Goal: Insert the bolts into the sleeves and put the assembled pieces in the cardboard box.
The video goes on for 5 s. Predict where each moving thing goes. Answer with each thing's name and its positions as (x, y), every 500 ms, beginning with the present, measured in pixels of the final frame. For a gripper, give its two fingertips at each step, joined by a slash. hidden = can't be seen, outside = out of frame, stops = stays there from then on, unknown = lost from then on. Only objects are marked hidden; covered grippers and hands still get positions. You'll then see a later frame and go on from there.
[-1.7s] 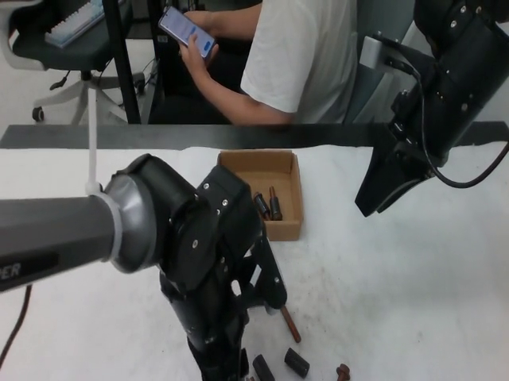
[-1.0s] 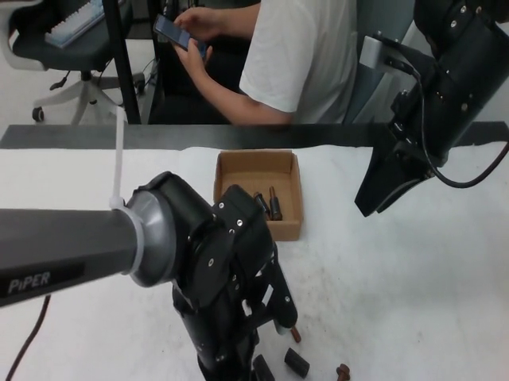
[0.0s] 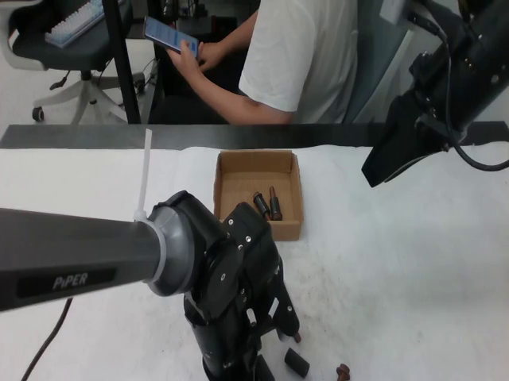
rusty bolt: hidden hidden hidden (201, 213) (186, 205) (172, 197) (166, 194) stops
left gripper: (235, 379)/(250, 379) (233, 329)/(237, 322) (231, 278)/(225, 263) (224, 242)/(211, 223) (210, 231)/(197, 213) (196, 219)/(182, 202) (190, 214)/(177, 198) stops
right gripper: (368, 180)/(383, 178) (369, 223)/(383, 218) (370, 265)/(382, 258) (360, 301)/(371, 292) (335, 326)/(346, 319) (310, 352)/(320, 345) (286, 364)/(302, 355) (292, 366)/(309, 356) (298, 378)/(314, 365) (291, 376)/(306, 364) (291, 379)/(306, 367)

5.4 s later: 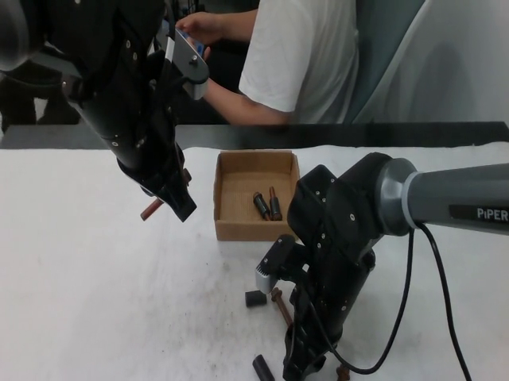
rusty bolt: (166, 195) (166, 195) (166, 195) (171, 197) (188, 163) (217, 56) (214, 31) (219, 50) (220, 53) (219, 54) (218, 48)
black sleeve: hidden (296, 364) (296, 364) (287, 355) (267, 244) (277, 145) (253, 149) (236, 125) (234, 113) (233, 114) (232, 110)
left gripper: (189, 215)/(177, 198) (189, 215)/(177, 198) (189, 215)/(177, 198) (193, 215)/(180, 198) (204, 169)/(193, 158) (222, 43)/(217, 36) (212, 12)/(206, 8) (219, 31)/(215, 23) (223, 34)/(218, 25) (221, 35)/(217, 26) (219, 30)/(215, 20)
right gripper: (291, 379)/(306, 367) (295, 379)/(307, 368) (299, 379)/(308, 368) (290, 370)/(298, 359) (270, 258)/(274, 246) (278, 162)/(278, 147) (255, 169)/(254, 154) (238, 147)/(240, 134) (237, 139)/(238, 125) (235, 139)/(237, 125) (234, 134)/(236, 121)

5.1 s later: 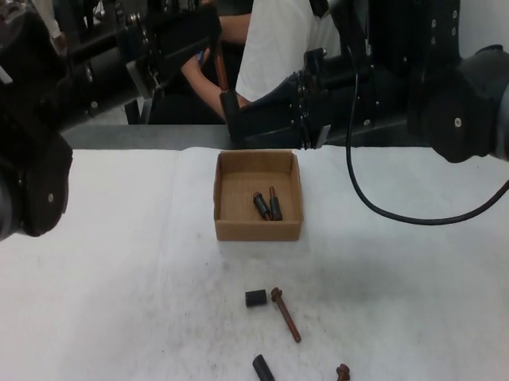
rusty bolt: (218, 47) (217, 36) (219, 44) (220, 44) (223, 48) (224, 63) (226, 79) (228, 84) (230, 82) (231, 80) (247, 118)
black sleeve: (231, 109) (234, 121) (232, 110) (230, 98) (228, 89) (229, 96) (229, 103) (229, 101) (230, 92) (231, 84) (246, 118)
left gripper: (219, 29)/(215, 19) (220, 17)/(216, 9) (222, 26)/(217, 17) (223, 26)/(218, 18) (225, 32)/(221, 23) (227, 49)/(223, 39) (230, 66)/(226, 55) (232, 71)/(227, 61) (234, 69)/(228, 59) (235, 67)/(229, 58) (213, 119)/(208, 110)
right gripper: (234, 133)/(235, 120) (235, 145)/(237, 132) (233, 135)/(235, 122) (232, 123)/(233, 109) (230, 113)/(231, 99) (229, 120)/(231, 106) (229, 127)/(231, 113) (229, 121)/(230, 107) (228, 106)/(229, 92) (227, 90)/(228, 77) (242, 126)/(245, 113)

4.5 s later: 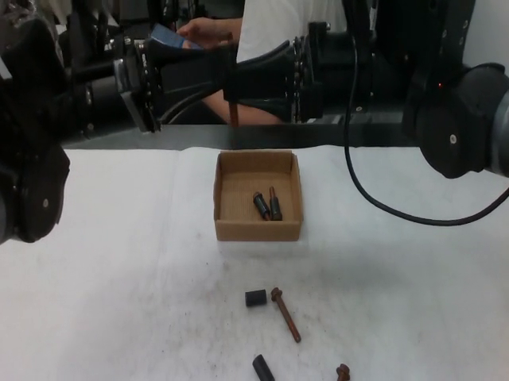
rusty bolt: (231, 80) (247, 118) (262, 155) (276, 188) (282, 198) (282, 187) (284, 200) (290, 199) stops
black sleeve: (231, 84) (246, 118) (261, 152) (274, 181) (279, 189) (279, 178) (281, 193) hidden hidden (290, 199) (290, 199)
left gripper: (235, 67)/(229, 58) (213, 119)/(208, 110) (190, 171)/(187, 161) (177, 203)/(175, 193) (178, 200)/(175, 190) (177, 191)/(174, 180) (177, 189)/(174, 179) (177, 190)/(175, 180) (177, 194)/(175, 183) (177, 198)/(174, 187) (203, 233)/(193, 233)
right gripper: (227, 90)/(228, 77) (242, 126)/(245, 113) (257, 162)/(262, 150) (270, 193)/(276, 180) (275, 200)/(281, 188) (273, 186)/(279, 174) (273, 199)/(282, 189) (273, 200)/(295, 198) (285, 165)/(308, 165) (301, 120)/(320, 123) (325, 163)/(346, 159)

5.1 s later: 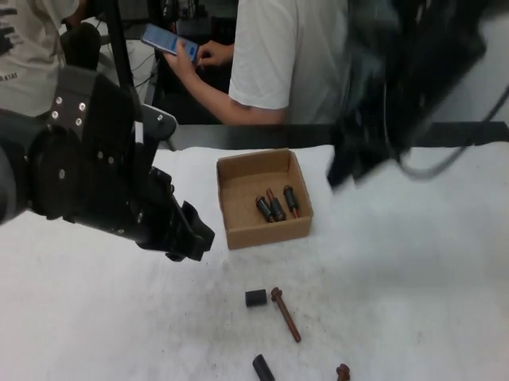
left gripper: (212, 244)/(200, 248) (221, 275)/(208, 282) (226, 299)/(212, 306) (229, 318)/(214, 323) (230, 320)/(215, 325) (233, 337)/(218, 342) (236, 359)/(222, 363) (241, 368)/(227, 372) (251, 322)/(239, 331) (247, 273)/(235, 279) (244, 271)/(233, 278)
right gripper: (331, 183)/(352, 176) (330, 256)/(349, 252) (336, 307)/(355, 307) (348, 344)/(367, 347) (360, 374)/(379, 375) (348, 352)/(367, 355) (331, 317)/(350, 323) (325, 304)/(344, 311) (365, 379)/(385, 379) (334, 379)/(358, 379) (335, 379)/(357, 379)

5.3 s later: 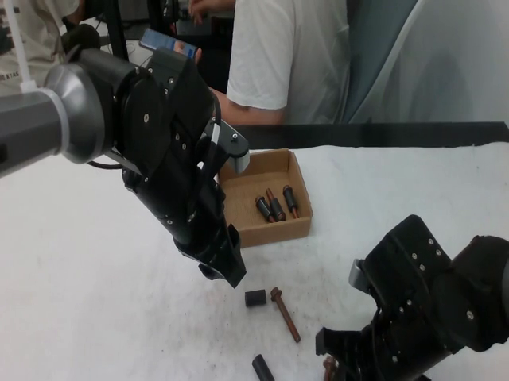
rusty bolt: (328, 375) (325, 374) (323, 374) (322, 374) (317, 373) (307, 373) (321, 329) (342, 193) (359, 68) stops
left gripper: (243, 276)/(231, 283) (243, 277)/(231, 283) (243, 280)/(231, 285) (243, 283)/(231, 288) (243, 283)/(231, 290) (241, 270)/(227, 278) (239, 267)/(223, 276) (235, 297)/(237, 285) (232, 333)/(252, 302) (241, 362)/(255, 346) (229, 379)/(252, 366)
right gripper: (331, 379)/(352, 379) (324, 379)/(345, 379) (322, 379)/(342, 379) (319, 379)/(338, 379) (311, 379)/(329, 379) (302, 379)/(315, 378) (313, 326)/(323, 322) (335, 189)/(344, 183) (355, 66)/(361, 58) (356, 69)/(363, 60) (357, 70)/(363, 61)

